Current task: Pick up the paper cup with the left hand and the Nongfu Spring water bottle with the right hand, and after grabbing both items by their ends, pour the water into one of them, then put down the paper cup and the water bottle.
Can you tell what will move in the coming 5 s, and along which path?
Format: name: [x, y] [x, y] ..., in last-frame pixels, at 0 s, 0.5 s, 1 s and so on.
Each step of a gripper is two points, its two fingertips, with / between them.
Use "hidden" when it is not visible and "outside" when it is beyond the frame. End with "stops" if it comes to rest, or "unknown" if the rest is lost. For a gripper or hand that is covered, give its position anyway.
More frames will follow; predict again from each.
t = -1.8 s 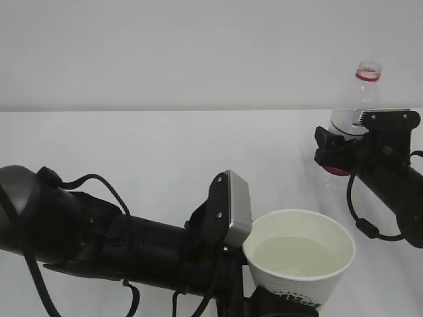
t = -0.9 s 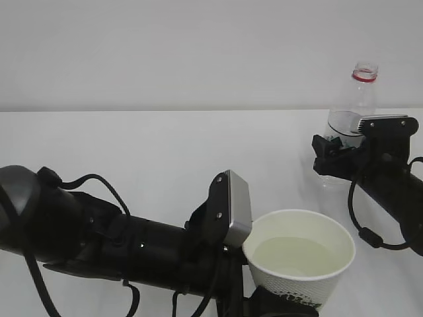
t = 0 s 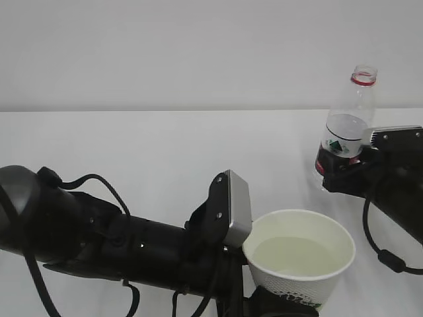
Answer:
white paper cup: [299, 267] [299, 267] [300, 266] [301, 265] [301, 264] [299, 251] [296, 241] [292, 225] [280, 203] [246, 174] [215, 153]
robot's left gripper: [300, 268]/[311, 313] [300, 268]/[311, 313] [303, 267]/[315, 312] [305, 267]/[317, 312] [306, 266]/[317, 312] [304, 254]/[319, 296] [302, 243]/[319, 282] [297, 227]/[317, 262] [286, 208]/[307, 239] [251, 178]/[270, 202] [223, 160]/[241, 179]
robot's right gripper: [324, 159]/[358, 155] [333, 164]/[368, 160] [350, 161]/[388, 156] [364, 139]/[404, 135] [364, 155]/[403, 152] [364, 158]/[403, 154] [374, 134]/[415, 131] [371, 137]/[413, 132] stops

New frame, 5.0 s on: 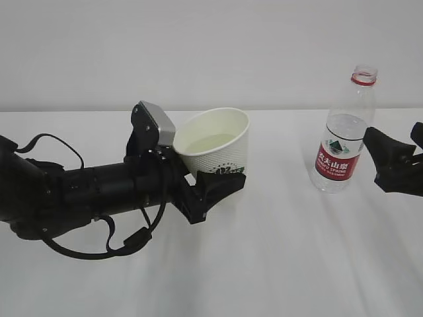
white paper cup: [215, 153] [188, 138] [159, 127] [125, 119] [93, 117] [80, 114] [82, 126] [85, 138] [86, 143] stops
robot's left gripper: [223, 160]/[241, 179] [197, 146]/[215, 162] [171, 135]/[189, 148] [132, 129]/[151, 139] [100, 126]/[120, 133] [86, 122]/[107, 129] [88, 135]/[109, 140] [89, 144]/[110, 149] [88, 151]/[109, 156] [89, 151]/[110, 156] [87, 151]/[113, 157]

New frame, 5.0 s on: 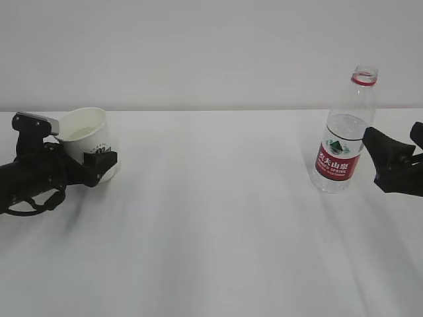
white paper cup: [88, 143] [88, 143] [89, 144] [90, 145] [94, 147] [97, 149] [98, 149] [97, 149] [99, 145] stops
robot's left gripper: [87, 151]/[113, 157] [87, 151]/[115, 157] [89, 152]/[117, 158] [87, 155]/[115, 161] [88, 166]/[116, 172] [88, 179]/[115, 185] [88, 188]/[113, 193] [81, 186]/[106, 190] [55, 153]/[85, 157] [52, 138]/[82, 143] [47, 128]/[78, 135]

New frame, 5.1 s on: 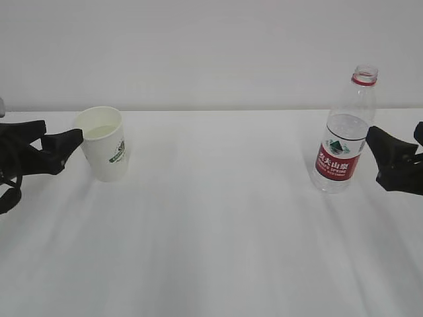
robot's left gripper: [47, 127]/[78, 134] [36, 116]/[68, 123] [25, 109]/[58, 115] [15, 99]/[49, 105] [7, 107]/[42, 109] outside/[31, 91] outside/[18, 86] outside outside outside outside
robot's right gripper: [374, 137]/[415, 132] [374, 137]/[415, 132] [371, 132]/[412, 128] [363, 116]/[404, 112] [359, 100]/[399, 97] [364, 75]/[405, 73] [374, 62]/[416, 60] [388, 44]/outside [412, 35]/outside outside outside

